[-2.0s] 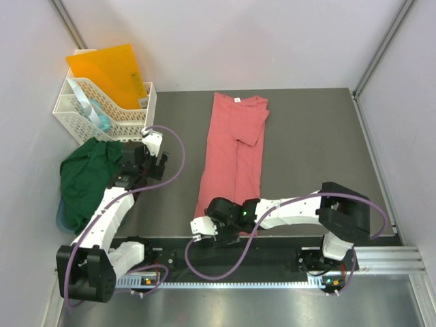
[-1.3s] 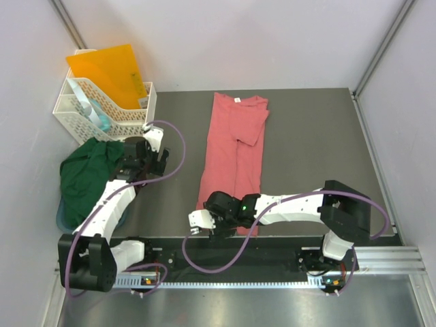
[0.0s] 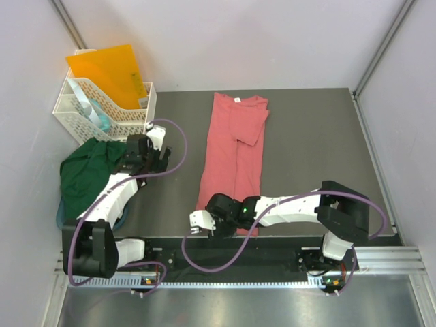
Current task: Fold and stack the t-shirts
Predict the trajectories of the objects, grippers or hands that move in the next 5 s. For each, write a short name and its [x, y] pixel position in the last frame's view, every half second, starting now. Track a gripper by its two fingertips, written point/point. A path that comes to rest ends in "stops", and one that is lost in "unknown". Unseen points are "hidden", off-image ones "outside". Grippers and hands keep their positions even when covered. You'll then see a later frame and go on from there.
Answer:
red t-shirt: [233, 163] [233, 163] [235, 162] [236, 154] [236, 147] [236, 141] stops
robot's left gripper: [143, 156]/[163, 163] [139, 150]/[159, 156] [141, 148]/[161, 155] [141, 145]/[162, 152] [142, 146]/[163, 153] [143, 147]/[163, 154] [143, 147]/[164, 154] [143, 148]/[164, 154] [145, 148]/[165, 154] [167, 153]/[178, 171] [180, 134]/[188, 155]
robot's right gripper: [222, 231]/[220, 215] [221, 226]/[221, 225] [229, 218]/[229, 218] [235, 190]/[235, 190] [234, 163]/[234, 162] [234, 149]/[234, 148] [231, 144]/[231, 144] [233, 142]/[230, 129] [240, 123]/[240, 103] [261, 147]/[267, 123] [262, 165]/[268, 148]

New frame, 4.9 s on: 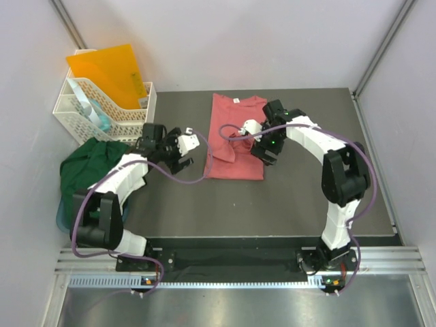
robot's left gripper: [180, 146]/[188, 165] [184, 133]/[191, 153] [185, 131]/[191, 151] [184, 131]/[191, 151] [205, 130]/[208, 151] [219, 153]/[218, 169] [222, 149]/[221, 161] [221, 153]/[221, 153] [210, 146]/[213, 150] [201, 141]/[209, 152] [211, 147]/[215, 161]
robot's right gripper: [266, 164]/[272, 147] [256, 154]/[262, 136] [247, 150]/[254, 132] [258, 125]/[271, 107] [277, 114]/[294, 98] [309, 115]/[329, 101] [309, 113]/[329, 100] [306, 111]/[327, 98] [302, 111]/[322, 97] [297, 116]/[316, 102] [297, 116]/[315, 101]

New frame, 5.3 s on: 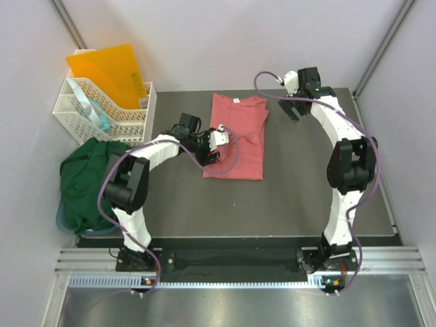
robot's left gripper: [215, 148]/[217, 162] [220, 146]/[221, 159] [222, 154]/[222, 159] [222, 151]/[222, 151] [209, 134]/[211, 136] [189, 119]/[202, 128] [137, 110]/[153, 114] [131, 110]/[148, 114] [130, 110]/[148, 114] [128, 98]/[146, 102] [128, 96]/[145, 100]
robot's right gripper: [295, 117]/[313, 102] [294, 118]/[312, 102] [295, 117]/[313, 102] [295, 119]/[312, 103] [294, 119]/[311, 103] [287, 130]/[302, 113] [252, 159]/[254, 136] [237, 182]/[236, 159] [234, 178]/[236, 158] [236, 175]/[236, 172] [233, 172]/[233, 171]

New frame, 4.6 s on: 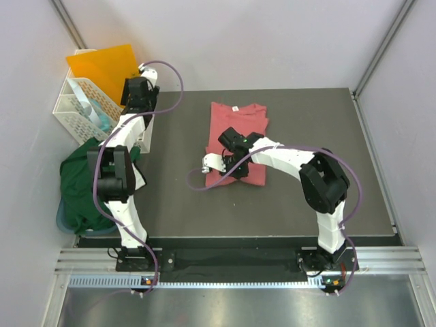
robot's left gripper: [127, 98]/[145, 102] [128, 96]/[146, 100] [129, 97]/[146, 101] [129, 97]/[147, 100] [132, 98]/[149, 102] [135, 100]/[152, 104] [139, 100]/[155, 105] [135, 93]/[151, 99] [138, 98]/[154, 104] [141, 101]/[157, 107] [207, 119]/[207, 119]
robot's right gripper: [237, 177]/[237, 176] [236, 171]/[236, 171] [240, 151]/[240, 151] [238, 140]/[238, 139] [240, 133]/[240, 112] [247, 107]/[254, 87] [261, 130]/[261, 130] [245, 144]/[245, 144] [229, 119]/[229, 119] [242, 102]/[242, 102] [312, 96]/[312, 96]

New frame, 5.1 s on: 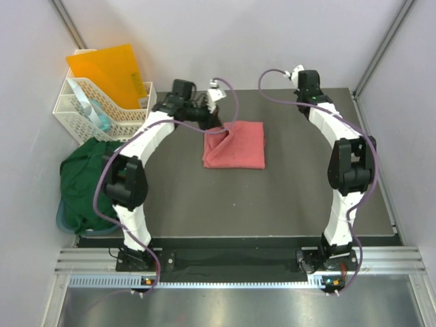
red t-shirt: [234, 145] [234, 145] [234, 145] [234, 145] [234, 145] [234, 145] [234, 145] [234, 145] [234, 141] [256, 129] [295, 112]
robot's left gripper: [223, 125]/[223, 125] [247, 151]/[247, 151] [231, 143]/[231, 143] [227, 134]/[227, 134] [218, 125]/[218, 125] [208, 122]/[211, 126] [158, 103]/[168, 106] [142, 101]/[153, 104] [140, 95]/[152, 98] [139, 91]/[151, 94] [142, 91]/[153, 93]
robot's right gripper: [319, 98]/[319, 98] [321, 95]/[321, 95] [319, 100]/[319, 100] [306, 105]/[306, 105] [281, 116]/[281, 116] [272, 123]/[273, 123] [263, 153]/[268, 135] [239, 172]/[237, 153] [234, 157]/[234, 157] [265, 138]/[265, 137] [298, 125]/[298, 124]

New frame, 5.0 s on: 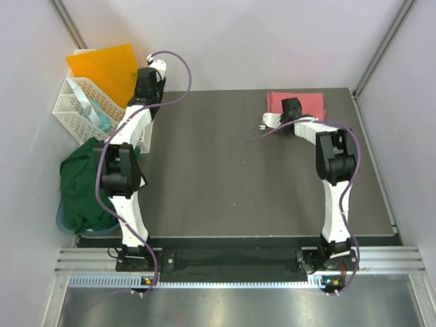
red t-shirt: [296, 112] [326, 107] [337, 107] [336, 107] [334, 108] [334, 109] [337, 110] [337, 110] [337, 110] [344, 112] [348, 112]
robot's left gripper: [142, 91]/[153, 93] [141, 90]/[153, 93] [141, 88]/[153, 91] [142, 87]/[154, 90] [143, 85]/[155, 88] [143, 84]/[155, 87] [143, 84]/[155, 87] [145, 84]/[156, 87] [146, 83]/[158, 87] [147, 83]/[158, 87] [148, 87]/[163, 92]
robot's right gripper: [298, 125]/[298, 124] [328, 120]/[328, 119] [338, 120]/[338, 119] [334, 115]/[334, 114] [330, 120]/[330, 119] [337, 124]/[337, 106] [314, 138]/[319, 116] [286, 110]/[286, 110] [294, 118]/[294, 118] [314, 121]/[314, 121] [306, 139]/[319, 127]

